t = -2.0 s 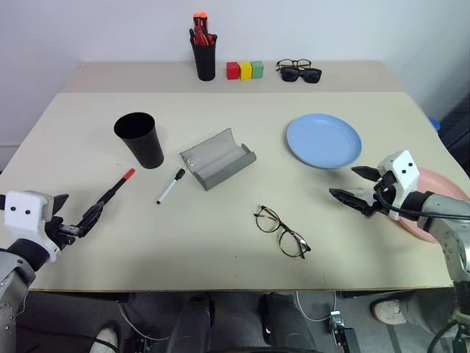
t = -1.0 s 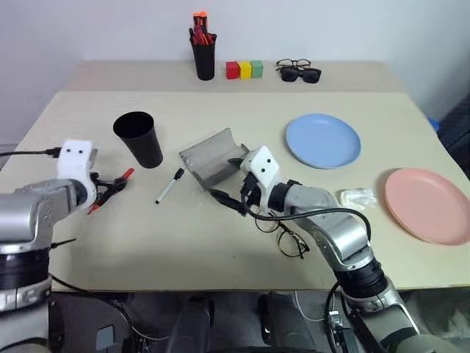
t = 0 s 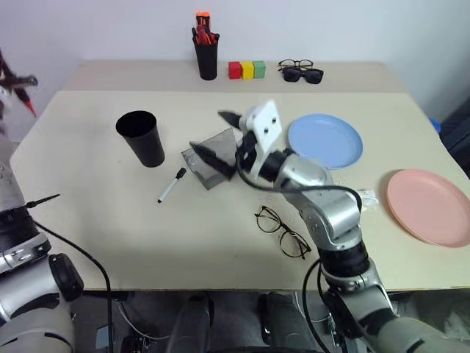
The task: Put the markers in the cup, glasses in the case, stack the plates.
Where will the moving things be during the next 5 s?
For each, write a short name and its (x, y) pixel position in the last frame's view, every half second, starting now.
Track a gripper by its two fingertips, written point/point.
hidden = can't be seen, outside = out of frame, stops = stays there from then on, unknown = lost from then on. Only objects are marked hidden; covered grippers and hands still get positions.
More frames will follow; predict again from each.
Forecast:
red and black marker: (13, 81) (125, 90) (129, 144) (129, 144) (129, 144) (129, 144) (129, 144) hidden (134, 146) stops
white marker with black cap: (170, 186) (170, 186) (170, 186) (170, 186) (168, 187) (148, 115) (125, 90) hidden hidden hidden hidden
grey glasses case: (217, 160) (217, 160) (217, 160) (217, 160) (217, 160) (217, 160) (217, 160) (217, 160) (217, 160) (226, 165) (229, 190)
left gripper: (1, 68)/(9, 67) (114, 64)/(124, 63) (100, 62)/(129, 67) (140, 159)/(168, 172) (159, 182)/(171, 187) (143, 111)/(151, 112) (119, 85)/(127, 84) (121, 81)/(146, 83) (207, 165)/(230, 185) (219, 180)/(225, 185) (223, 186)/(226, 214)
right gripper: (218, 113)/(189, 143) (230, 95)/(200, 121) (233, 102)/(204, 130) (246, 118)/(226, 152) (242, 148)/(228, 184) (232, 138)/(213, 172) (216, 136)/(194, 166) (222, 136)/(200, 167) (272, 149)/(255, 182) (282, 165)/(264, 196) (292, 208)/(275, 235)

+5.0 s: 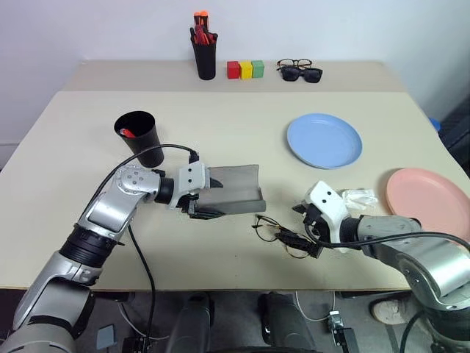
grey glasses case: (229, 190) (228, 190) (222, 189) (220, 191) (220, 197) (220, 197) (220, 197) (220, 197) (222, 199) (228, 205) (232, 209)
round tortoiseshell glasses: (283, 236) (286, 227) (244, 192) (221, 195) (225, 207) (224, 207) (227, 205) (231, 202) (234, 202) hidden hidden
left gripper: (223, 186)/(226, 214) (195, 177)/(204, 201) (167, 181)/(182, 203) (158, 184)/(175, 204) (173, 170)/(185, 185) (188, 161)/(194, 167) (180, 166)/(186, 172) (184, 163)/(189, 167) (200, 164)/(203, 167) (212, 188)/(214, 192) (222, 199)/(224, 203)
right gripper: (292, 208)/(275, 235) (287, 220)/(281, 229) (244, 189)/(242, 194) (219, 186)/(221, 199) (225, 184)/(228, 208) (217, 186)/(216, 202) (197, 206)/(196, 210) (210, 202)/(208, 206) (234, 185)/(231, 190) (276, 169)/(268, 178) (307, 158)/(297, 170)

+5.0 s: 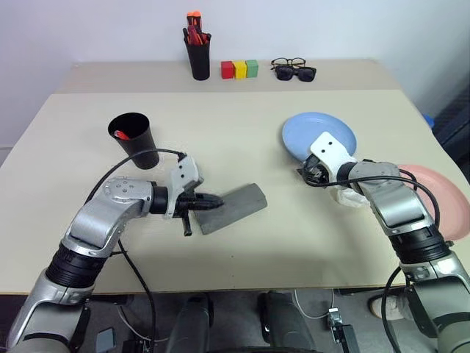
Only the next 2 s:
blue plate: (322, 140) (330, 138) (432, 169) (433, 201) (433, 201)
left gripper: (222, 199)/(224, 203) (220, 174)/(221, 178) (267, 171)/(268, 174) (260, 179)/(261, 182) (258, 176)/(259, 179)
right gripper: (307, 158)/(297, 170) (308, 153)/(305, 159) (399, 180)/(394, 187) (360, 190)/(345, 212) (371, 185)/(366, 191)

